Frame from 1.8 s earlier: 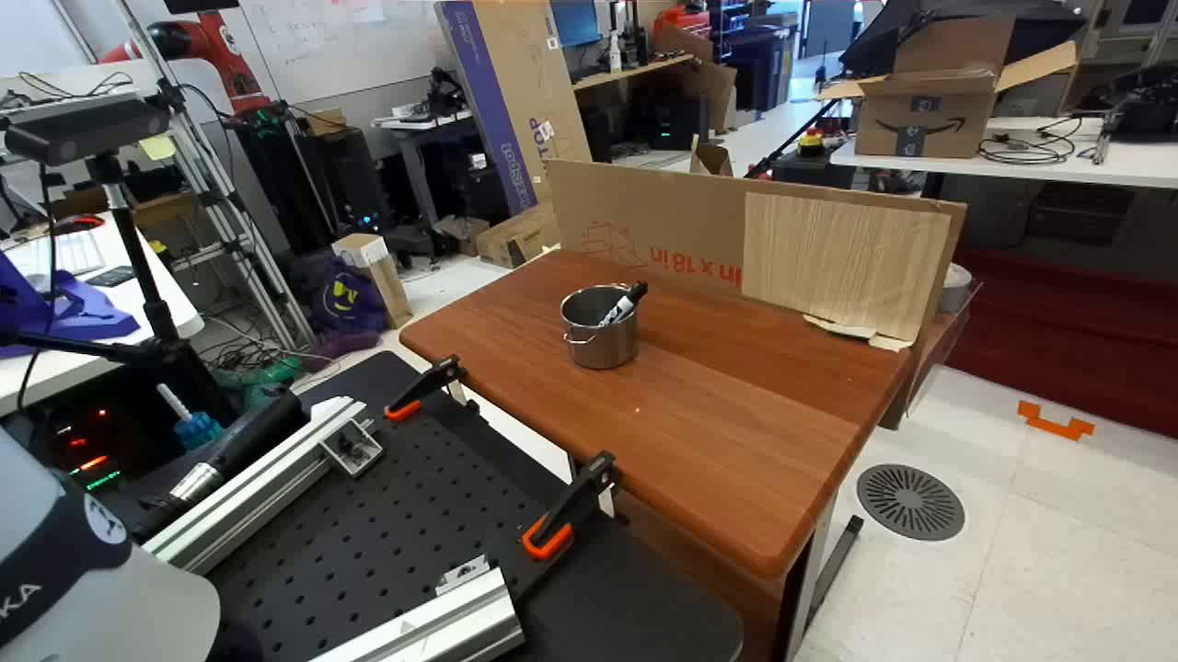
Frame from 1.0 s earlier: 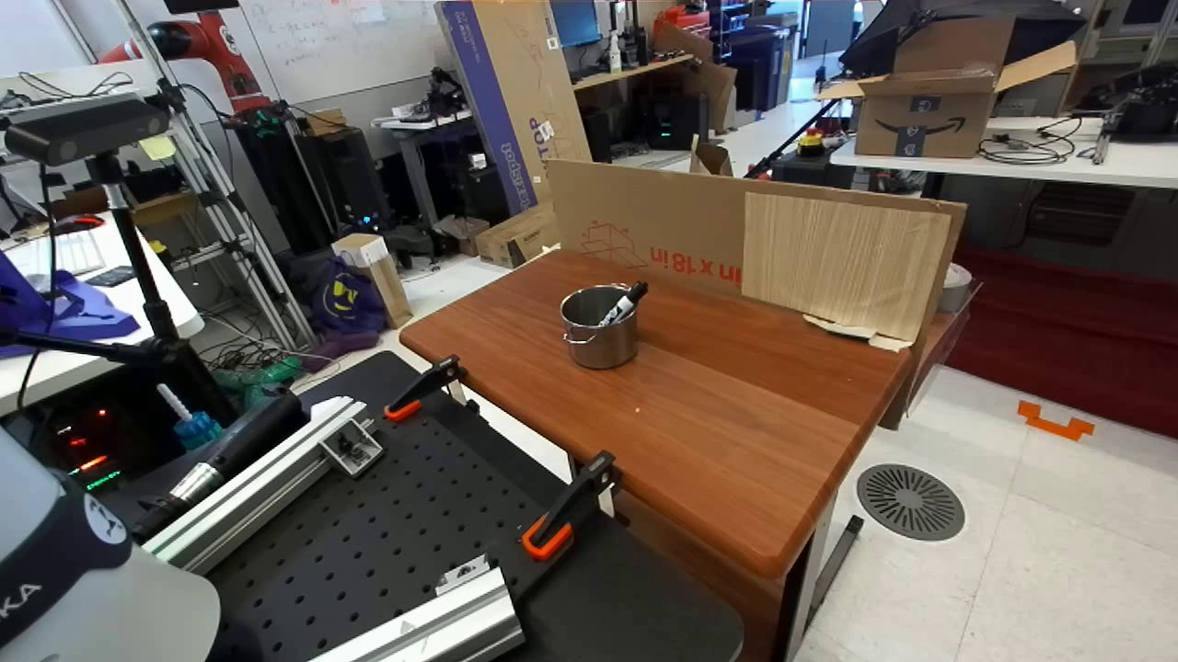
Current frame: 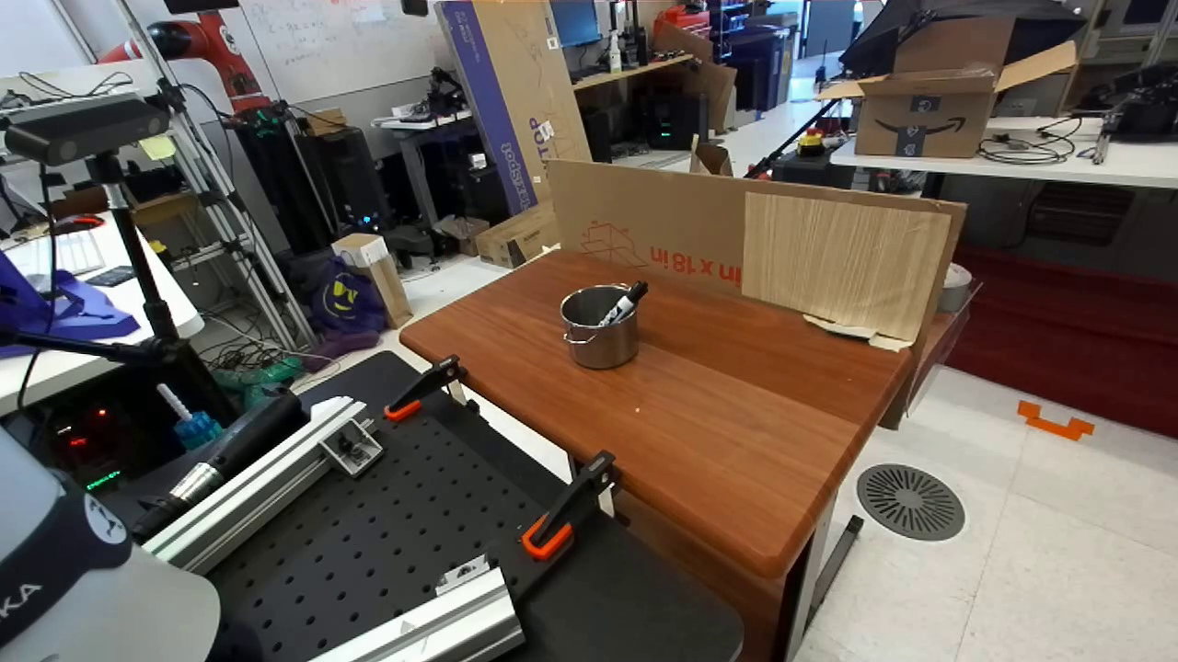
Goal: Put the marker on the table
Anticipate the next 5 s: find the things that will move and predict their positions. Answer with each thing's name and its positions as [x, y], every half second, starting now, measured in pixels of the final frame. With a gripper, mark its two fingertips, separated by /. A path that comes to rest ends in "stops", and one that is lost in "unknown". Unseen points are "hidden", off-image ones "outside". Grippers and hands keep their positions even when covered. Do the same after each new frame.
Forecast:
white marker with black cap: [615, 314] [615, 314] [615, 314] [615, 314] [615, 314] [615, 314] [615, 314] [615, 314] [613, 314] [613, 297] [613, 273]
gripper: outside/[418, 9] [528, 81]/[485, 98] [570, 149]/[531, 152] [600, 194]/[565, 191] [619, 225]/[586, 219] [643, 262]/[611, 249] [650, 289]/[621, 270] [649, 294]/[622, 273] [644, 298]/[629, 285] [642, 296]/[636, 291] [652, 279]/[646, 274]

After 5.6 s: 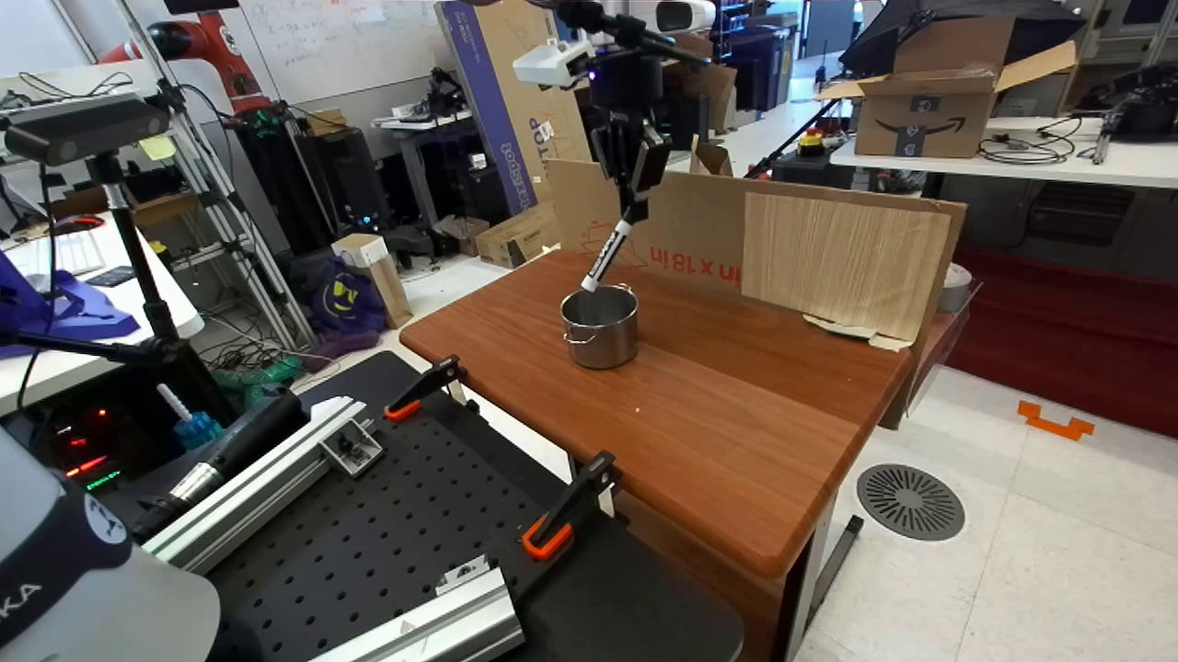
white marker with black cap: [613, 245] [577, 231] [568, 242] [574, 247] [563, 257] [553, 267] [561, 274] [574, 280] [588, 285] stops
gripper: [640, 220]/[633, 216] [602, 203]/[594, 201] [589, 215]/[580, 214] [594, 220]/[584, 220] [586, 228]/[576, 228] [567, 243]/[556, 244] [571, 255]/[560, 256] [586, 265]/[575, 267] [603, 264]/[582, 270] [615, 254]/[569, 266] [617, 247]/[568, 260]

